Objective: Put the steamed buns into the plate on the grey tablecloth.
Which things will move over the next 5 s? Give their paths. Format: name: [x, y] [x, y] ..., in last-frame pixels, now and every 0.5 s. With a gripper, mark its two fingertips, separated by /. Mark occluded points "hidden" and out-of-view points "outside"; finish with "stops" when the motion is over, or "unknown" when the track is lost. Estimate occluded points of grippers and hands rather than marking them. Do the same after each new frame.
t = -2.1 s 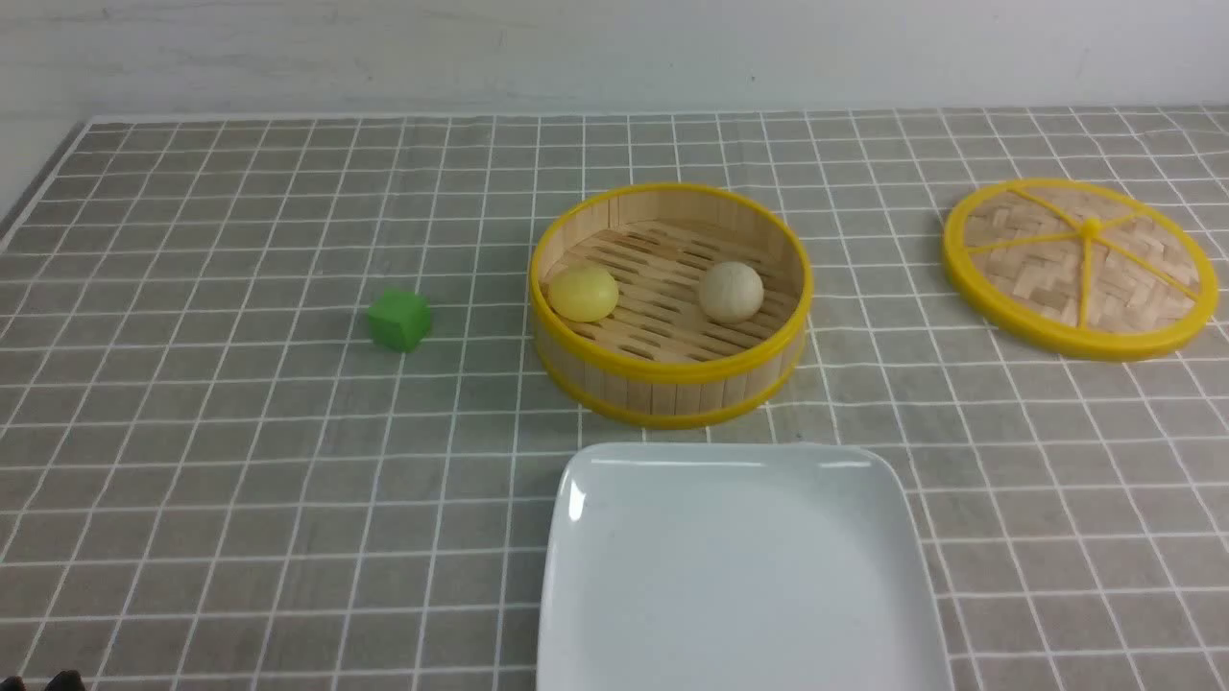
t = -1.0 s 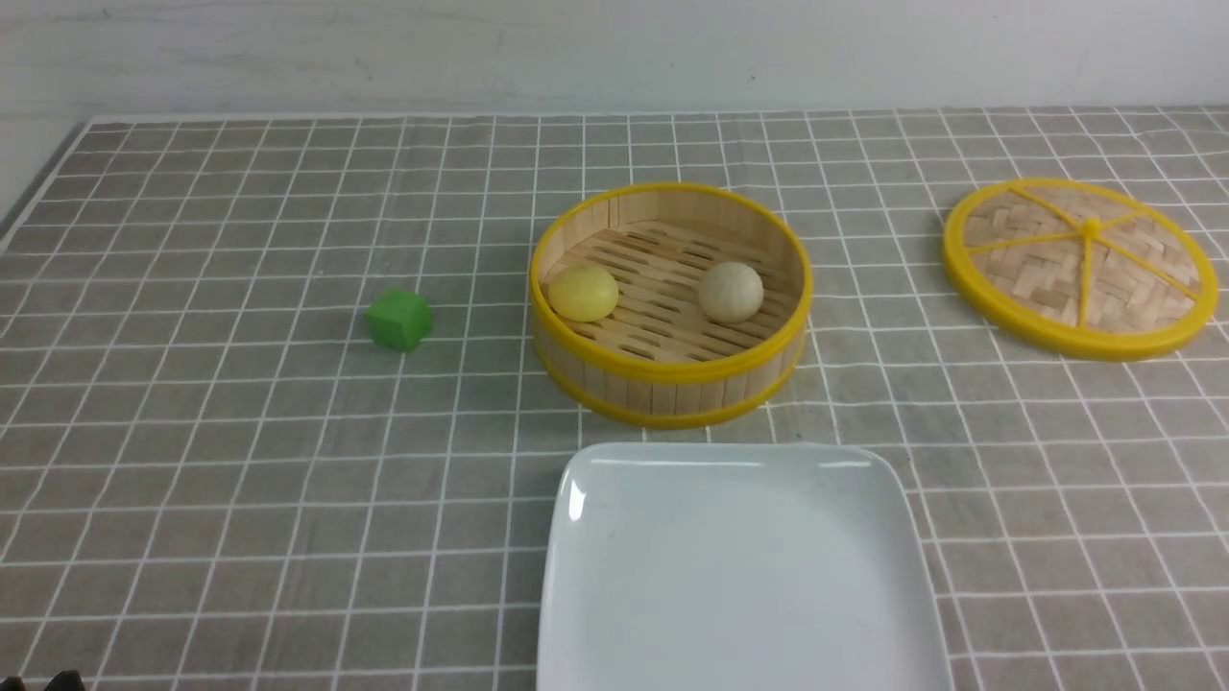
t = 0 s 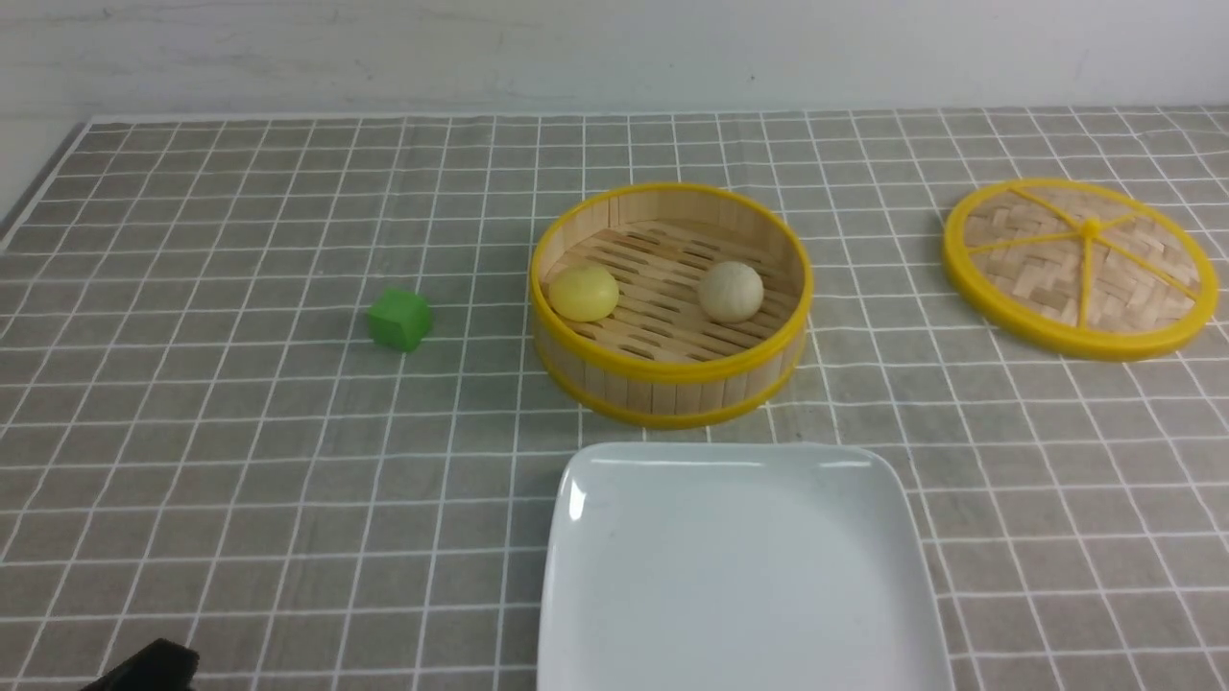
white steamed bun: [730, 292] [730, 292] [730, 292] [730, 292] [739, 290] [762, 285] [786, 280] [809, 410] [832, 630] stops
robot's left gripper: outside/[179, 662] [78, 582]/[91, 568] outside outside outside/[276, 689] outside/[277, 686] outside/[280, 684] outside/[281, 680] [240, 645]/[281, 624] [297, 412]/[334, 392] [522, 372]/[556, 365]
robot's right gripper: outside outside [1057, 548]/[1060, 548] [827, 337]/[834, 335] [731, 276]/[772, 268] [734, 295]/[749, 292] [779, 219]/[784, 218] [835, 526]/[841, 524] [802, 632]/[867, 614] [980, 551]/[996, 540] [1139, 637]/[1139, 637]

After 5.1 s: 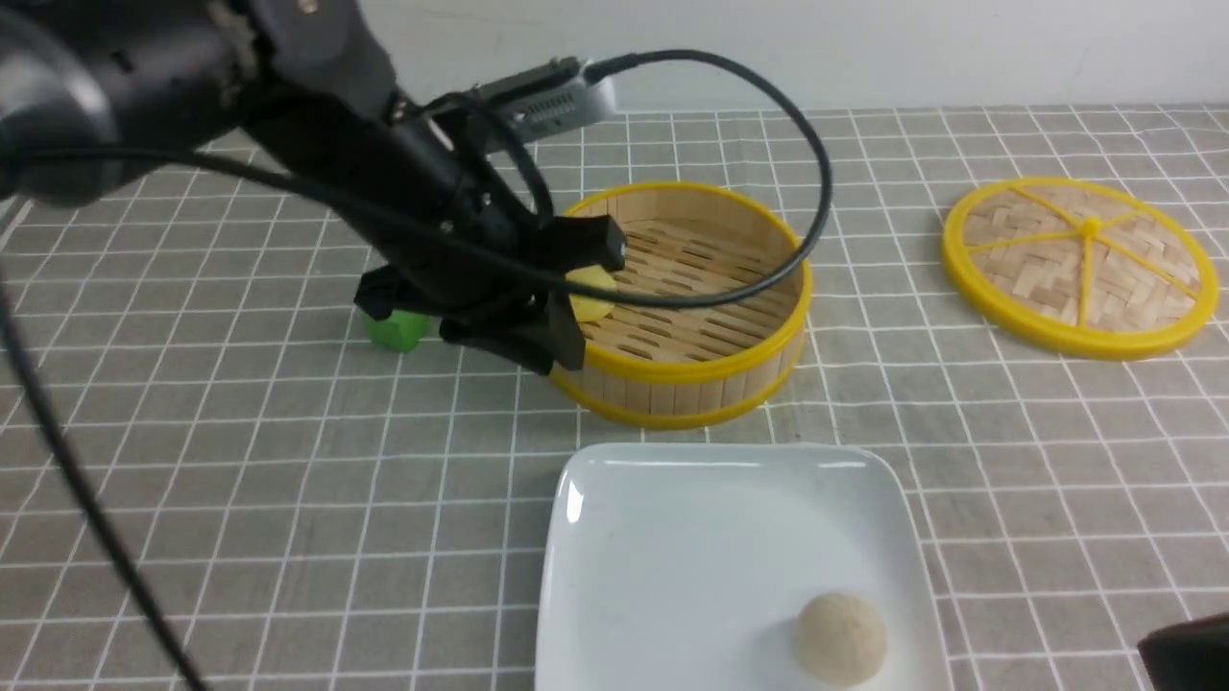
yellow steamed bun: [582, 292] [582, 292] [582, 292] [582, 292] [571, 209] [593, 322] [649, 615] [654, 630] stops
robot's left gripper: [551, 357]/[576, 354] [593, 271]/[602, 271] [561, 265]/[608, 266] [571, 286]/[603, 286] [566, 169]/[569, 169] [594, 282]/[598, 282] [669, 584]/[674, 586] [633, 571]/[684, 579] [622, 358]/[663, 365] [579, 338]/[579, 338] [561, 360]/[561, 360]
robot's right gripper: [1153, 659]/[1154, 659] [1139, 643]/[1142, 642] [1128, 625]/[1131, 623] [1124, 628]/[1129, 625] [1118, 633]/[1124, 630] [1173, 616]/[1180, 612] [1177, 621]/[1185, 617] [1189, 650]/[1200, 644] outside outside outside

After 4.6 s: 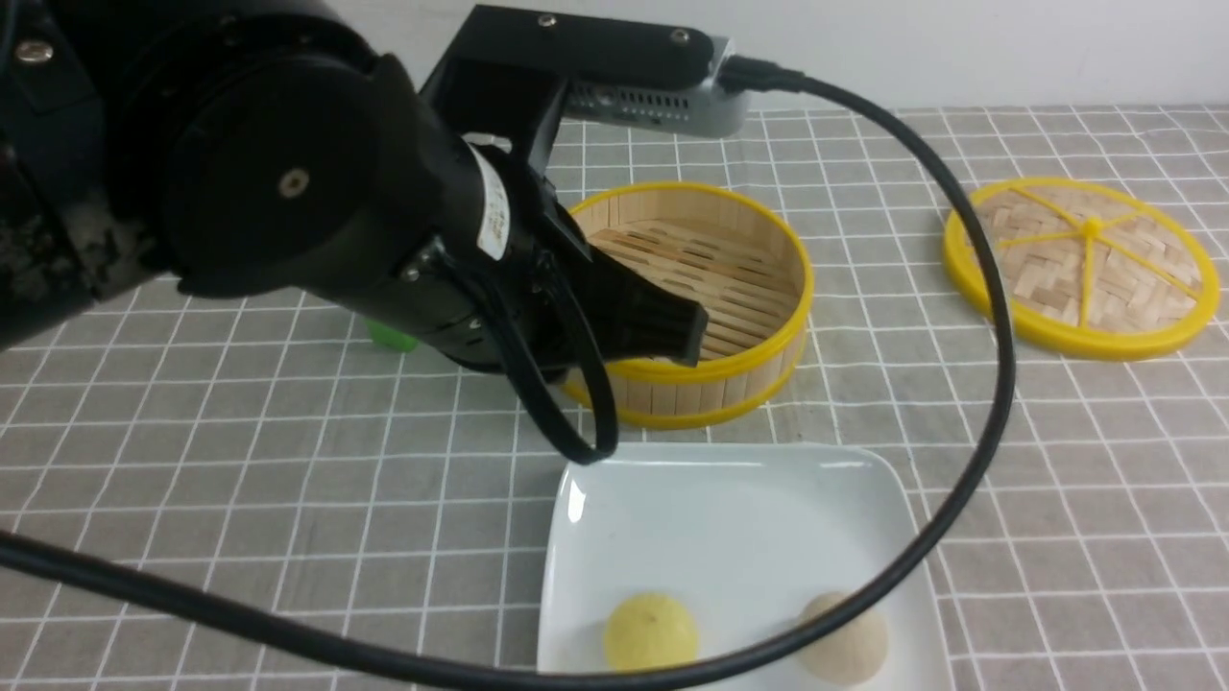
robot's left gripper: [577, 340]/[577, 340] [561, 361]/[561, 361] [559, 362]/[562, 363] [559, 363]/[562, 364] [552, 365]/[555, 366] [338, 338]/[343, 340] outside [117, 571]/[121, 573] [339, 480]/[343, 482] [269, 576]/[276, 578] [28, 672]/[40, 671]

